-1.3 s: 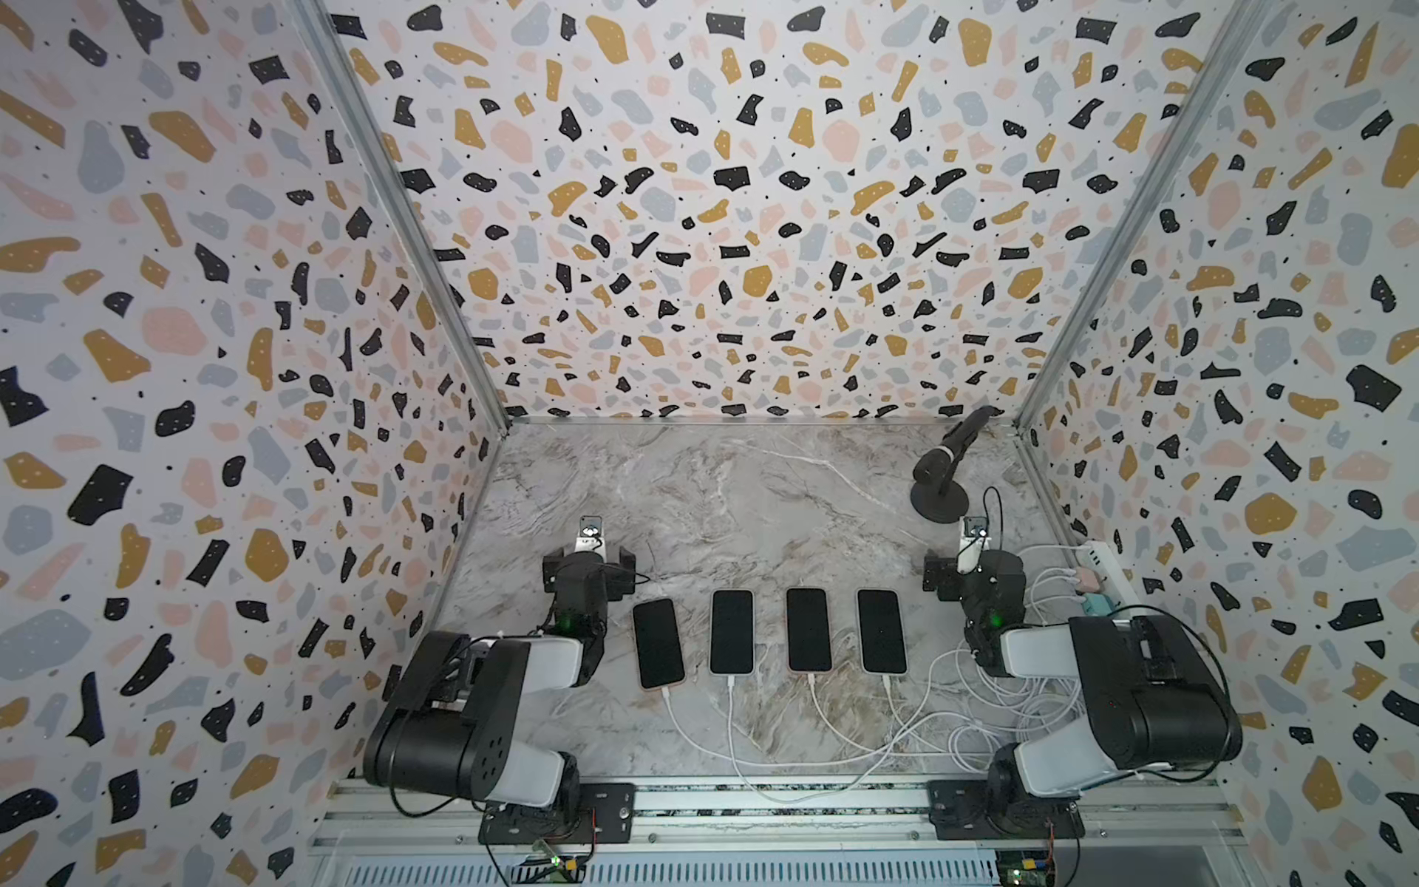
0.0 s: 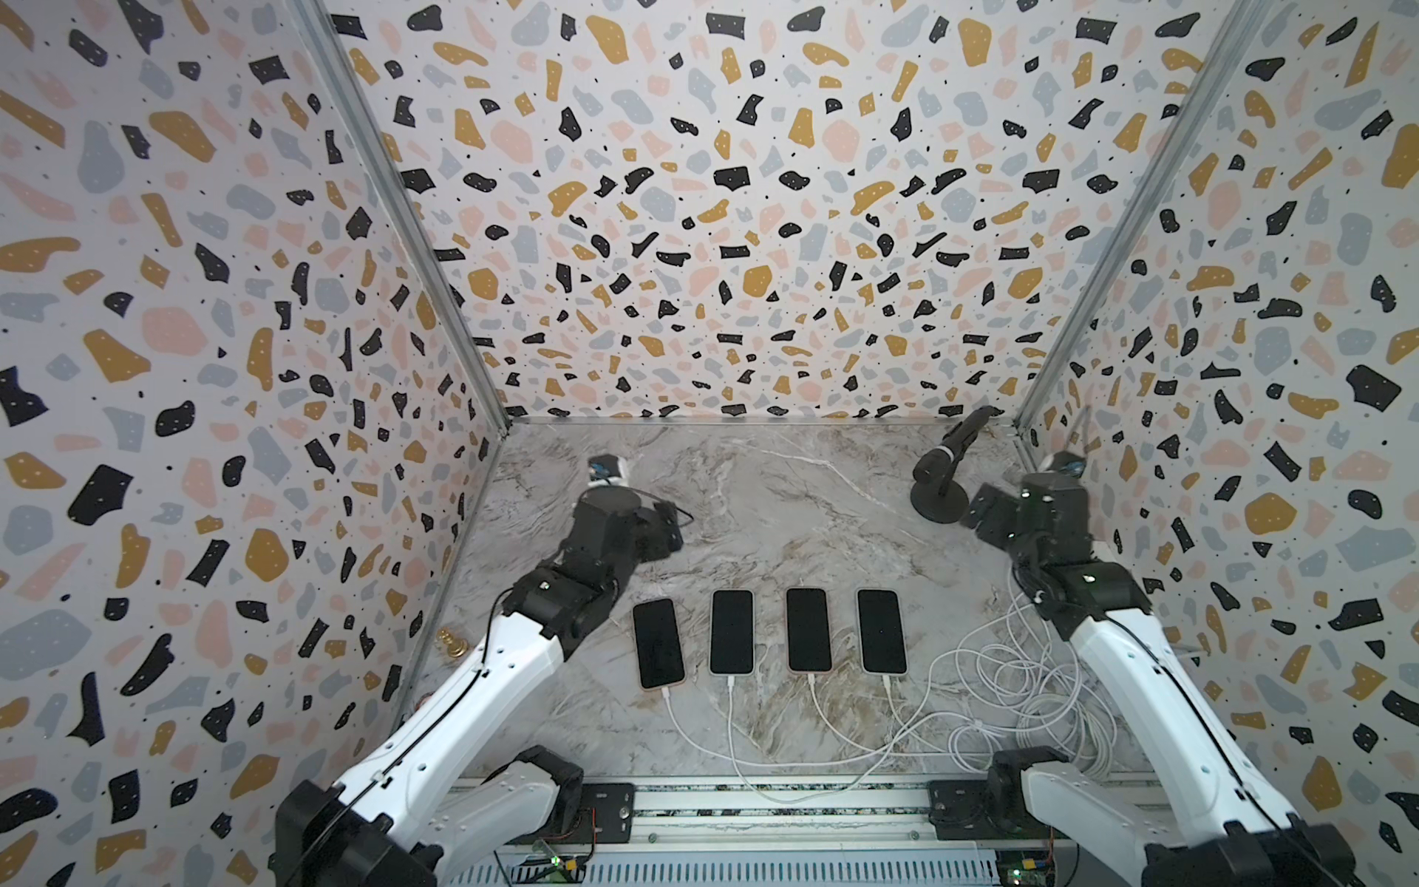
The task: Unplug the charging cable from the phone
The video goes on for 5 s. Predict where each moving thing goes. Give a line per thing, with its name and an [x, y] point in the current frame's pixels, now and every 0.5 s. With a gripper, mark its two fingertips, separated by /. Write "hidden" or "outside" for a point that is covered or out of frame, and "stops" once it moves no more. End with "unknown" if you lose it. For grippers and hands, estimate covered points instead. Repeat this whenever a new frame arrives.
black smartphone: [880, 630] [880, 630] [880, 630] [880, 630] [880, 630] [883, 630] [888, 623] [892, 608] [899, 602] stops
robot's left gripper: [622, 515]/[670, 505] [632, 621]/[683, 619] [652, 644]/[705, 650] [652, 644]/[706, 648] [651, 645]/[706, 646] [657, 645]/[712, 645] [669, 647]/[722, 646] [752, 669]/[799, 683] [843, 701]/[887, 725] [878, 711]/[910, 729] [892, 694]/[909, 704]
robot's right gripper: [977, 494]/[1036, 522] [908, 622]/[969, 630] [871, 635]/[927, 638] [854, 648]/[908, 647] [856, 645]/[911, 645] [860, 644]/[910, 645] [865, 643]/[908, 644] [870, 619]/[912, 622] stops

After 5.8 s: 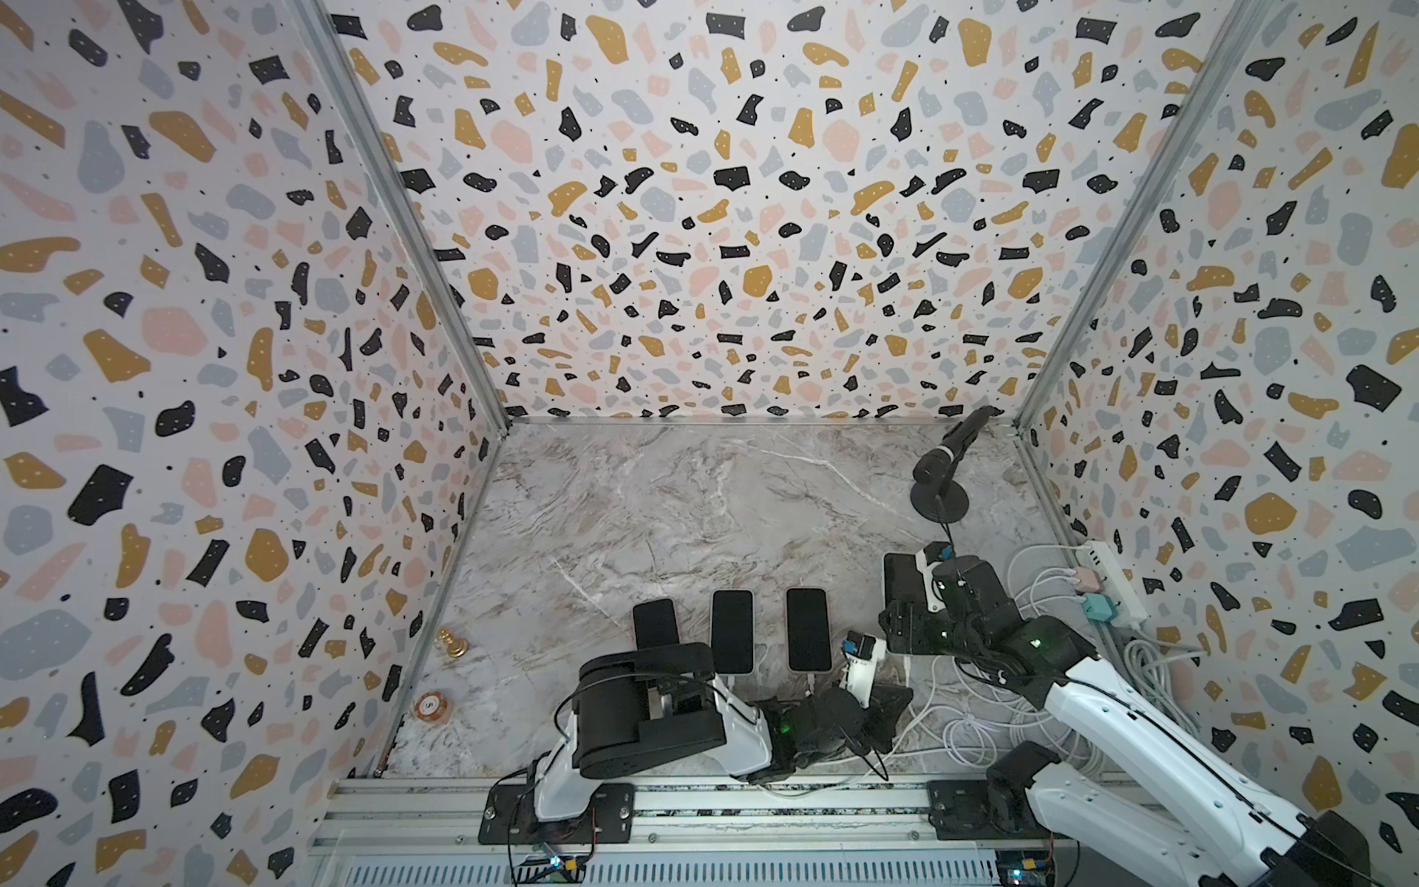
black smartphone: [905, 603] [912, 588] [923, 578] [928, 604] [919, 619] stops
robot's left gripper: [911, 695]/[913, 696] [916, 693]/[917, 694] [894, 692]/[920, 709] [762, 637]/[806, 664] [655, 647]/[701, 664] [652, 655]/[702, 672] [648, 659]/[701, 671] [637, 665]/[690, 671] [634, 667]/[691, 673] [660, 679]/[717, 687] [703, 686]/[756, 697]
robot's right gripper: [882, 618]/[924, 619] [890, 610]/[934, 613] [900, 588]/[945, 593] [907, 624]/[953, 629] [897, 631]/[942, 634] [888, 624]/[945, 627] [861, 611]/[920, 606] [793, 637]/[848, 629] [778, 641]/[832, 633] [787, 639]/[832, 633] [800, 634]/[843, 629]

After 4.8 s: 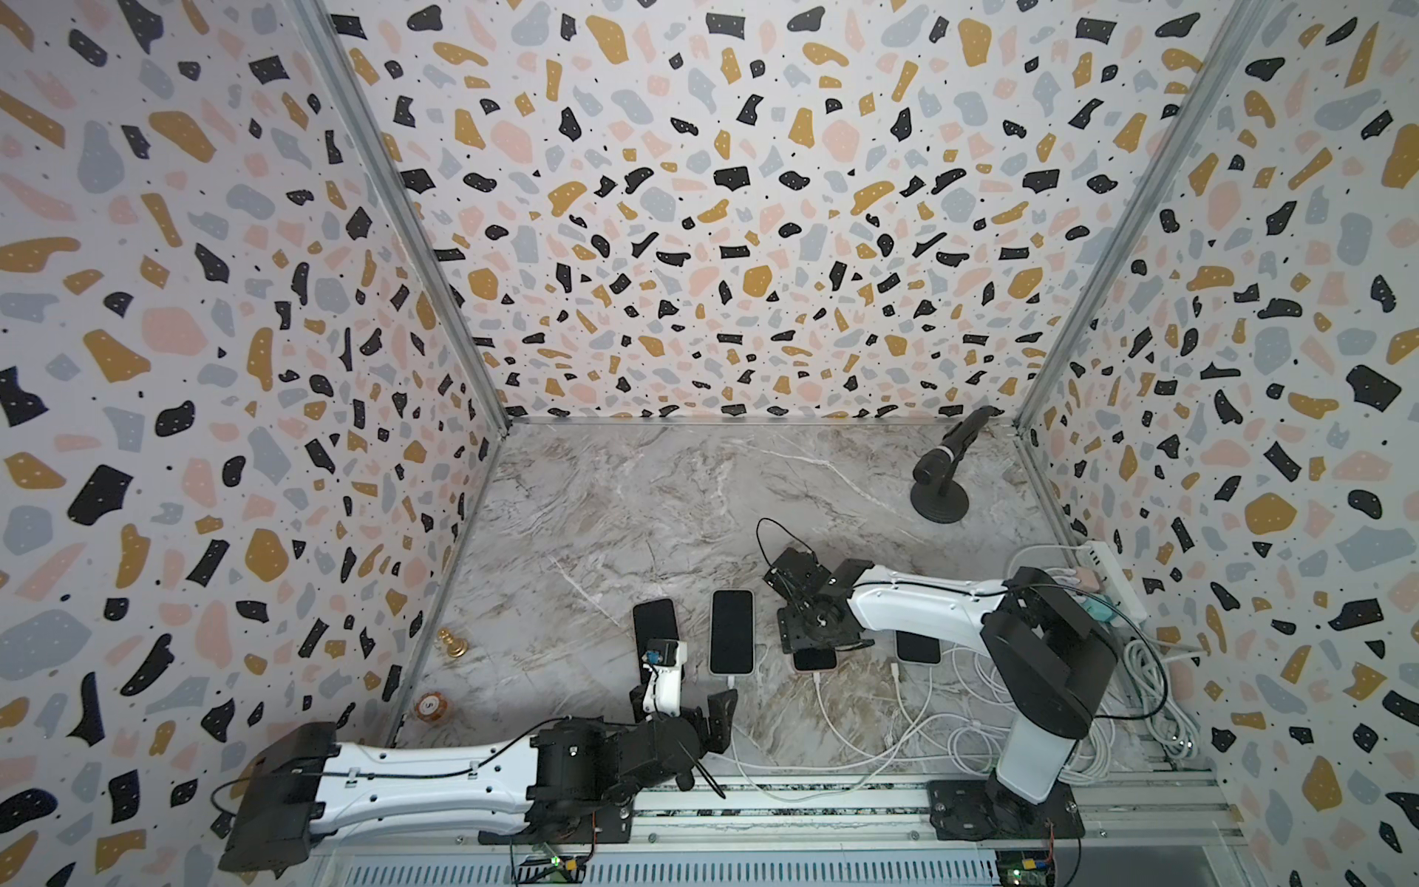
black smartphone: [812, 628] [823, 605] [825, 607] [827, 608] [829, 609] [830, 589] [837, 587] [840, 605] stops
robot's left gripper: [681, 686]/[736, 695] [741, 691]/[786, 706] [804, 703]/[840, 723] [818, 700]/[845, 716] [838, 698]/[848, 704] [847, 704]/[849, 705] [816, 686]/[851, 709] [705, 641]/[759, 666] [647, 658]/[706, 676] [620, 665]/[682, 668] [600, 673]/[663, 669]
robot's right gripper: [790, 637]/[833, 631] [799, 615]/[843, 613] [804, 617]/[847, 614] [804, 621]/[847, 615] [807, 618]/[850, 613] [812, 606]/[854, 601] [813, 592]/[856, 587] [822, 626]/[865, 618] [807, 620]/[855, 609] [778, 617]/[833, 600] [722, 646]/[775, 630]

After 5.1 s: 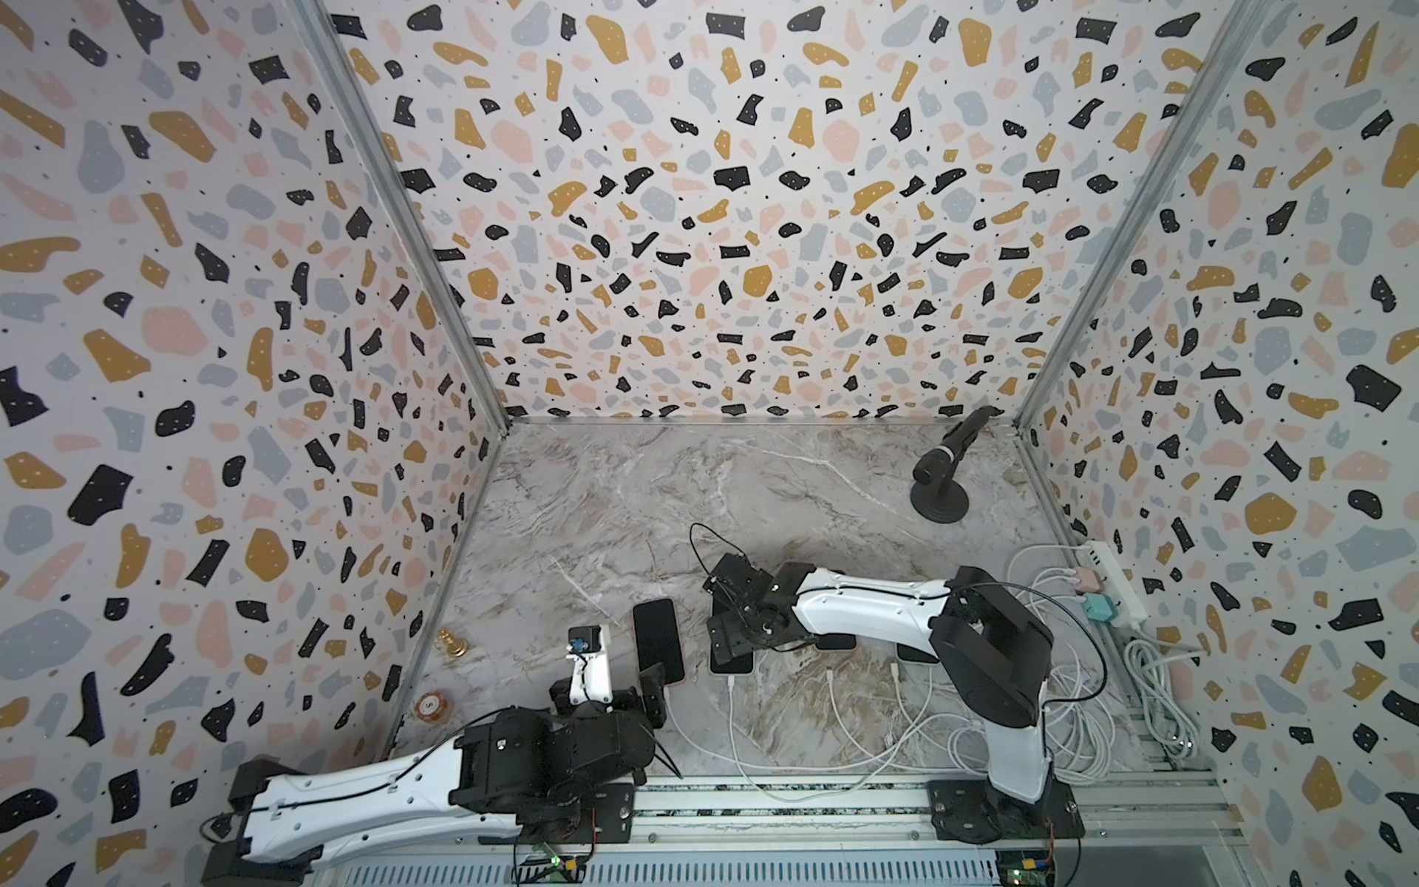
black smartphone: [732, 632] [732, 632] [732, 632] [734, 632] [736, 632] [738, 632] [737, 631] [733, 620] [728, 608] [723, 603] [719, 598]
robot's left gripper: [600, 674]/[662, 670] [604, 678]/[665, 674] [610, 683]/[670, 680] [637, 666]/[699, 661] [704, 653]/[762, 660] [716, 642]/[772, 649] [721, 638]/[762, 643] [718, 625]/[759, 626] [704, 620]/[746, 613] stops
robot's right gripper: [718, 646]/[771, 630] [703, 641]/[757, 627] [703, 647]/[757, 632] [787, 580]/[849, 576] [848, 635]/[910, 632] [842, 645]/[902, 641] [823, 683]/[878, 667] [786, 695]/[836, 675] [754, 709]/[784, 686] [735, 715]/[753, 692] [726, 716]/[739, 694]

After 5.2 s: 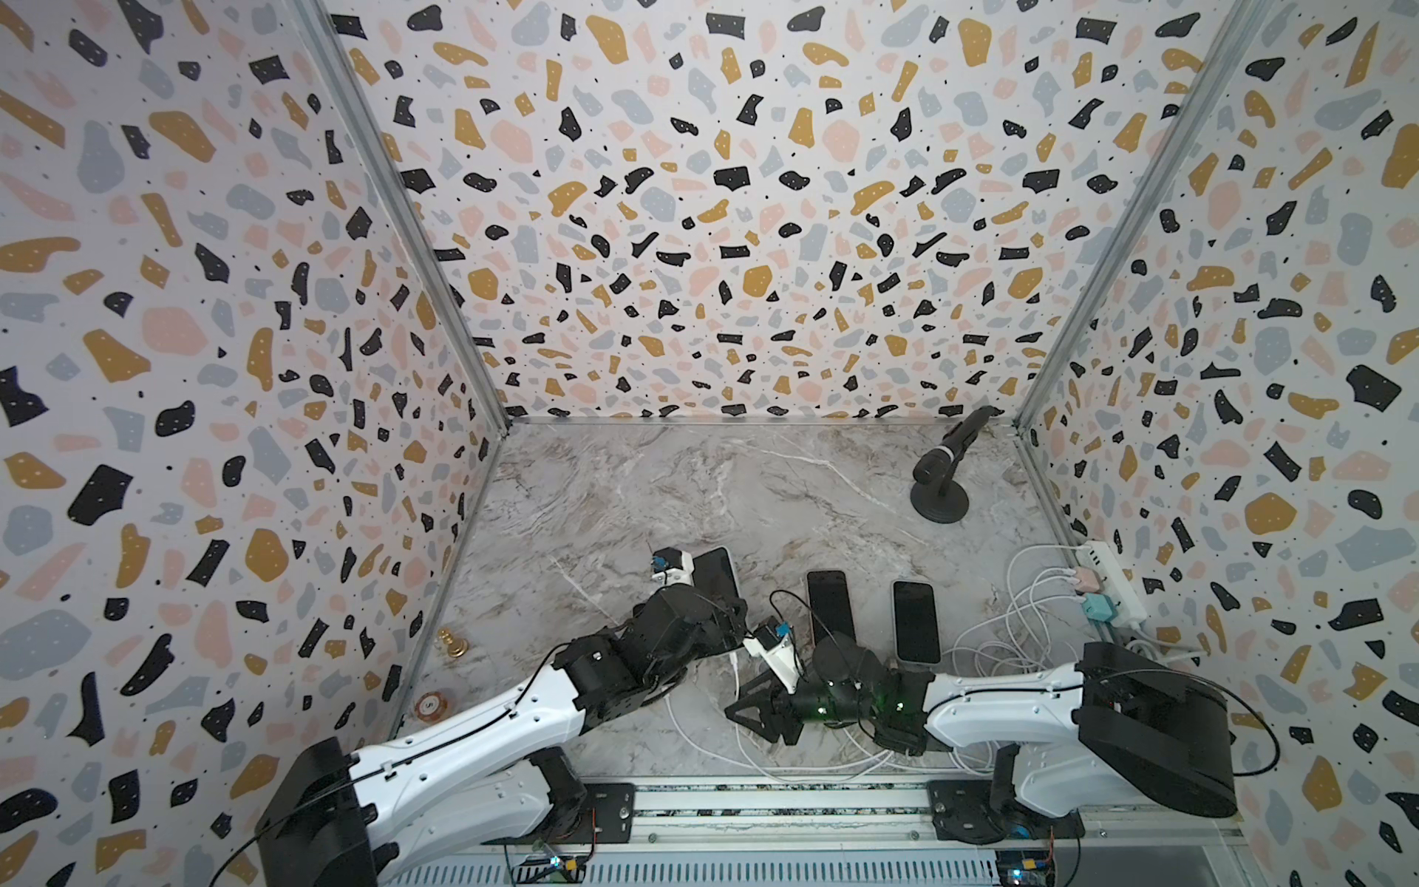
black smartphone: [718, 597] [718, 597] [720, 597] [725, 612] [738, 621] stops
robot's left gripper: [705, 616]/[743, 606] [705, 615]/[743, 605] [704, 608]/[744, 599] [691, 634]/[733, 628] [718, 622]/[759, 621] [710, 619]/[767, 617] [608, 634]/[671, 624] [601, 664]/[662, 649] [621, 665]/[679, 652] [631, 662]/[688, 649] [635, 658]/[689, 647]
robot's right gripper: [726, 713]/[737, 695] [732, 707]/[733, 705] [747, 716]/[748, 714] [797, 670]/[844, 645] [839, 659]/[897, 645] [849, 660]/[908, 647] [828, 660]/[888, 643] [823, 661]/[882, 645] [815, 667]/[873, 650] stops

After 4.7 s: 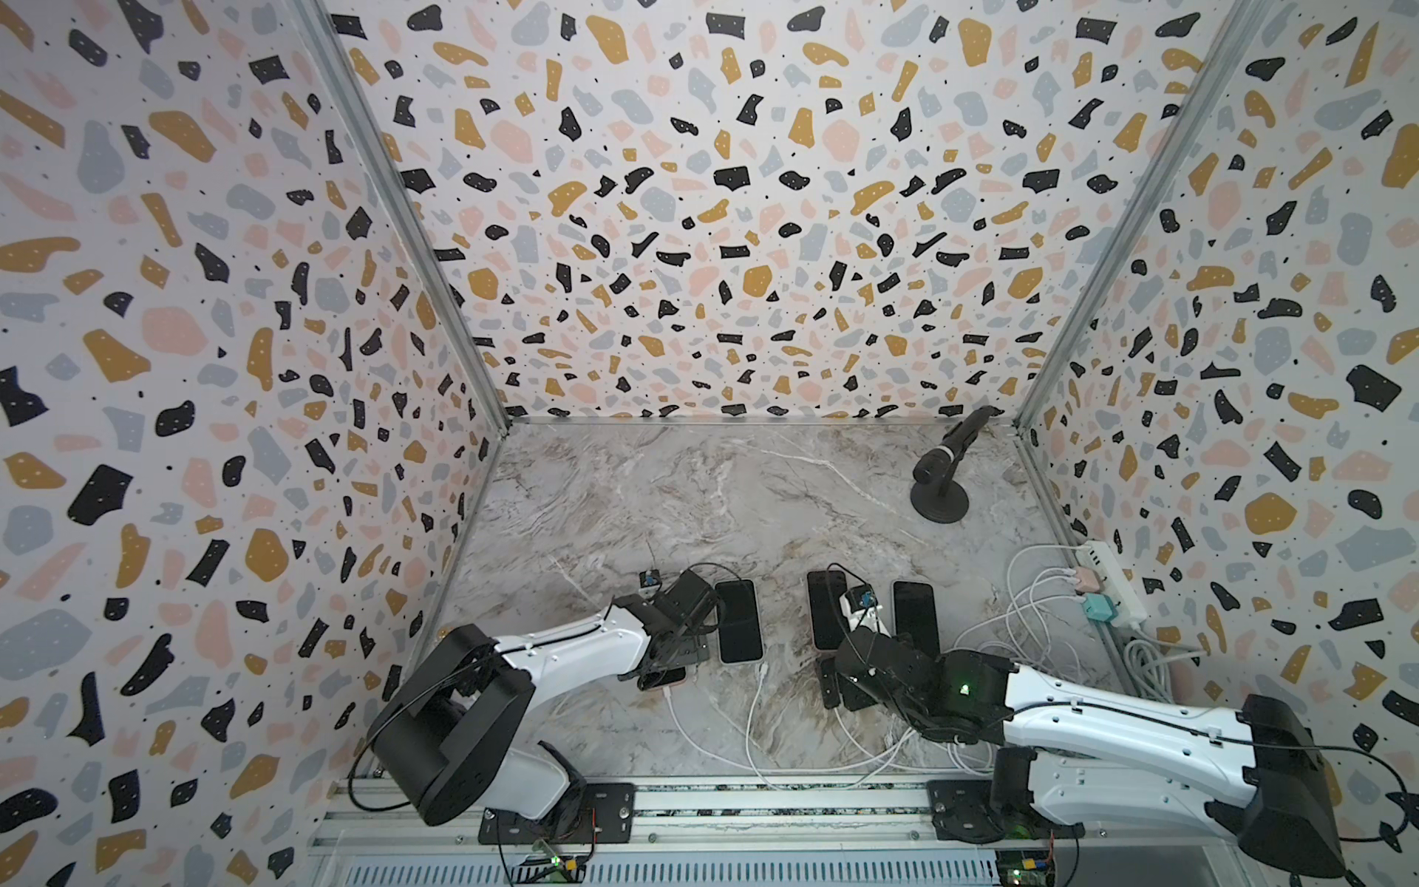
black smartphone: [659, 641] [660, 639] [661, 628] [658, 613] stops
robot's left gripper: [635, 658]/[691, 646] [638, 658]/[686, 647] [641, 650]/[685, 641] [637, 627]/[681, 615] stops
robot's right gripper: [815, 666]/[873, 649] [816, 668]/[873, 651] [791, 686]/[843, 665] [732, 704]/[774, 671] [699, 716]/[734, 677] [700, 693]/[743, 652] [694, 704]/[731, 662] [681, 730]/[709, 689] [679, 726]/[703, 691] stops

